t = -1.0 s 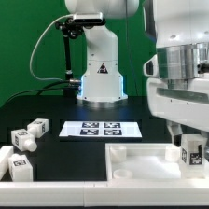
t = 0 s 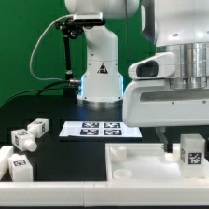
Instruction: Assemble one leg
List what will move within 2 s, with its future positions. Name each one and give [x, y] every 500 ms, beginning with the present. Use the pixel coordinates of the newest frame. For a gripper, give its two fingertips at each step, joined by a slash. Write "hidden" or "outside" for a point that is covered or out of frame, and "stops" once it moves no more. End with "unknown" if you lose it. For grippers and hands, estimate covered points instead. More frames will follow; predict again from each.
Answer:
gripper: [172, 152]/[205, 151] [181, 151]/[199, 153] [186, 150]/[194, 155] [188, 148]/[189, 154] [188, 145]/[190, 156]

